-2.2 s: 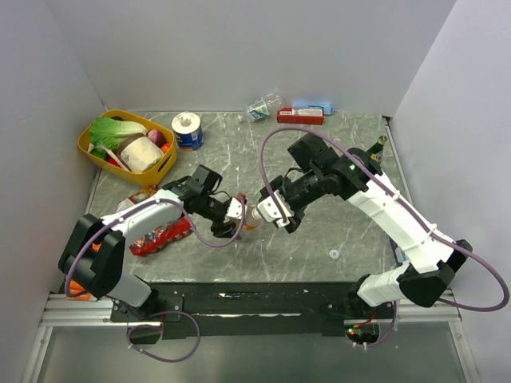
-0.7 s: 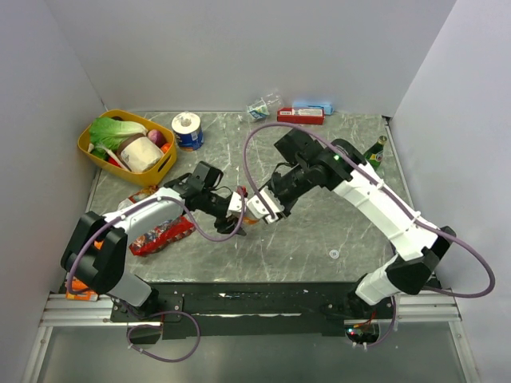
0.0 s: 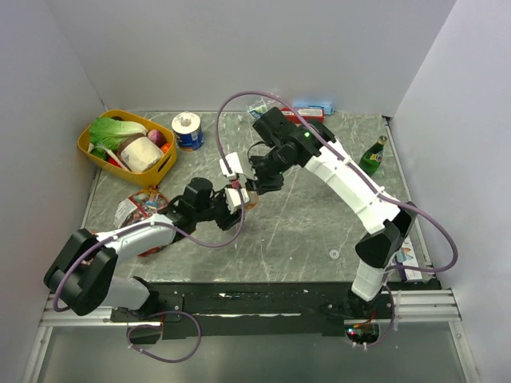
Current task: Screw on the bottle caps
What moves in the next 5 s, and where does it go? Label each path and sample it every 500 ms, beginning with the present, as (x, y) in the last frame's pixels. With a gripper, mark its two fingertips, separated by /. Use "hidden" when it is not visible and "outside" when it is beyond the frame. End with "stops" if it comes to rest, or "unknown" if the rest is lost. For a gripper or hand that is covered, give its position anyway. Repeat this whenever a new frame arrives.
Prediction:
orange drink bottle: (240, 205) (238, 204) (241, 203) (243, 209) (240, 215) (240, 217) (241, 212) (242, 202) (241, 191) (243, 187) (247, 192)
robot's left gripper: (239, 204)/(245, 218) (228, 202)/(237, 215) (229, 194)/(238, 206) (240, 210)/(241, 225) (243, 225)/(239, 240) (244, 223)/(239, 238) (245, 221)/(241, 235) (240, 201)/(247, 214) (235, 191)/(246, 202) (240, 192)/(249, 204) (252, 196)/(259, 208)
robot's right gripper: (257, 194)/(255, 185) (255, 196)/(255, 188) (249, 186)/(254, 171) (281, 212)/(274, 185) (268, 220)/(256, 199) (261, 218)/(250, 203) (258, 215)/(252, 206) (250, 184)/(251, 176) (246, 168)/(246, 168) (263, 157)/(274, 149) (244, 166)/(250, 153)

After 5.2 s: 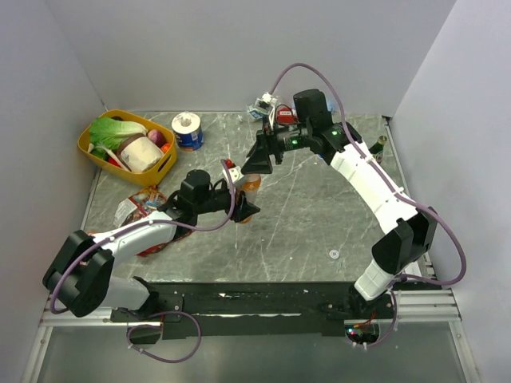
orange drink bottle: (249, 195) (249, 191) (260, 184) (280, 173) (285, 170) stops
robot's left gripper: (253, 197)/(260, 209) (253, 196)/(260, 207) (247, 180)/(262, 198) (215, 180)/(235, 194) (215, 179)/(235, 193) (215, 179)/(235, 193) (216, 180)/(236, 194) (217, 180)/(236, 194) (219, 161)/(238, 177) (231, 125)/(246, 144) (238, 109)/(252, 127)
robot's right gripper: (241, 170)/(247, 157) (244, 166)/(246, 160) (254, 159)/(257, 153) (281, 157)/(286, 150) (282, 154)/(287, 148) (283, 154)/(288, 148) (285, 153)/(294, 145) (285, 154)/(295, 145) (280, 144)/(298, 129) (283, 137)/(302, 121) (290, 143)/(310, 127)

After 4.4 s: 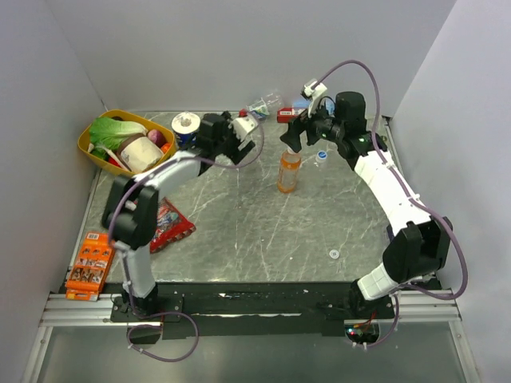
clear bottle with blue-green label: (262, 108) (262, 108) (262, 107) (263, 106) (263, 107) (263, 107) (263, 107) (265, 107) (270, 117) (256, 127) (251, 128)
robot's left gripper: (229, 131)/(245, 151) (235, 115)/(248, 134) (244, 114)/(255, 133) (247, 117)/(258, 135) (249, 151)/(257, 168) (238, 106)/(255, 119) (237, 106)/(253, 117) (238, 107)/(253, 110) (262, 129)/(274, 128) (243, 114)/(259, 111) (250, 100)/(269, 108)
robot's right gripper: (282, 137)/(301, 121) (289, 144)/(308, 128) (293, 142)/(313, 127) (297, 138)/(318, 125) (304, 132)/(325, 121) (304, 129)/(325, 120) (307, 133)/(328, 124) (309, 127)/(330, 118) (310, 123)/(333, 113) (309, 122)/(330, 113) (313, 126)/(334, 119)

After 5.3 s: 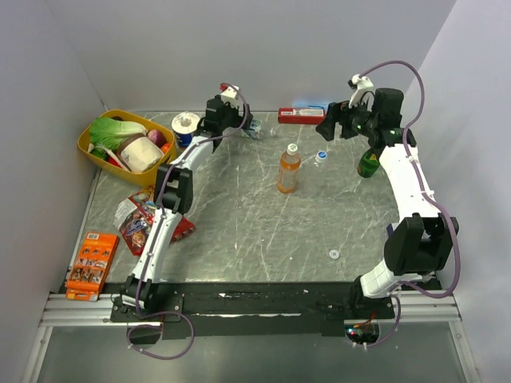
clear bottle with blue-green label: (250, 128) (246, 166) (243, 190) (243, 191) (243, 193) (240, 178) (236, 157) (236, 154) (241, 155) (245, 153) (245, 151)
robot's left gripper: (235, 111)/(254, 118) (228, 153)/(246, 160) (225, 148)/(238, 165) (232, 173)/(244, 191) (231, 190)/(240, 204) (220, 168)/(230, 182) (232, 156)/(242, 172) (235, 155)/(247, 173) (246, 153)/(258, 175) (249, 155)/(260, 177) (248, 158)/(258, 177)
robot's right gripper: (317, 128)/(339, 122) (318, 125)/(339, 120) (320, 123)/(341, 116) (324, 122)/(347, 112) (323, 124)/(346, 114) (285, 128)/(301, 114) (251, 136)/(260, 125) (245, 127)/(247, 124) (241, 129)/(243, 125) (241, 127)/(244, 122) (241, 124)/(244, 119)

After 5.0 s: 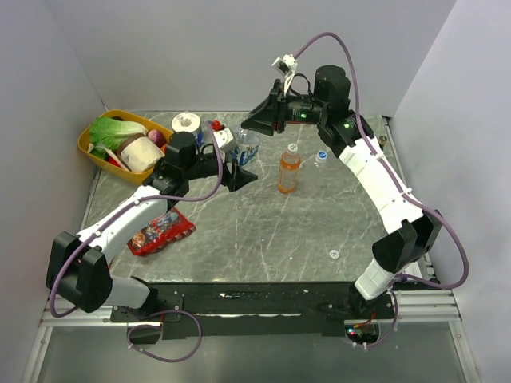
clear bottle with blue-green label: (245, 151) (240, 160) (234, 170) (229, 177) (231, 181) (231, 182) (231, 182) (231, 182) (233, 190) (240, 211) (243, 215)
white bottle cap: (334, 255) (334, 255) (334, 255) (334, 255) hidden hidden hidden hidden hidden (289, 202) (266, 203)
robot's left gripper: (248, 158)/(258, 177) (245, 165)/(254, 183) (238, 174)/(246, 194) (231, 181)/(240, 200) (230, 187)/(240, 206) (229, 190)/(239, 208) (229, 190)/(239, 208) (229, 190)/(239, 208) (230, 192)/(239, 212) (240, 207)/(242, 229) (245, 208)/(246, 231)
robot's right gripper: (241, 124)/(244, 118) (277, 126)/(289, 108) (326, 239)/(326, 217) (326, 232)/(324, 213) (337, 254)/(328, 237) (340, 260)/(331, 246) (339, 262)/(331, 250) (337, 260)/(330, 250) (332, 247)/(328, 239) (290, 202)/(287, 193) (271, 208)/(266, 198)

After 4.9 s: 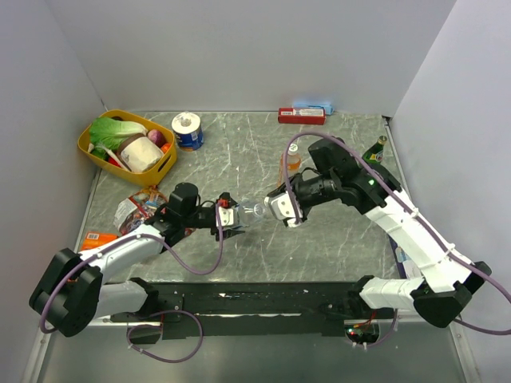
clear bottle with blue-green label: (243, 215) (243, 215) (243, 215) (243, 213) (241, 212) (235, 205) (233, 200) (238, 204) (243, 212) stops
white bottle cap: (267, 202) (264, 207) (260, 209) hidden (256, 197) (246, 188) hidden (252, 189) (258, 203) (261, 209) (261, 210)
robot's left gripper: (244, 209)/(245, 231) (245, 208)/(246, 231) (246, 209)/(246, 232) (244, 209)/(247, 231) (240, 210)/(246, 231) (232, 206)/(242, 224) (231, 200)/(243, 217) (236, 206)/(245, 224) (243, 211)/(246, 232) stops
robot's right gripper: (273, 206)/(268, 196) (270, 212)/(264, 203) (267, 213)/(261, 205) (265, 209)/(260, 200) (260, 204)/(256, 195) (249, 192)/(247, 184) (251, 195)/(250, 178) (277, 205)/(274, 174) (279, 207)/(268, 184) (273, 219)/(259, 203) (270, 216)/(259, 205)

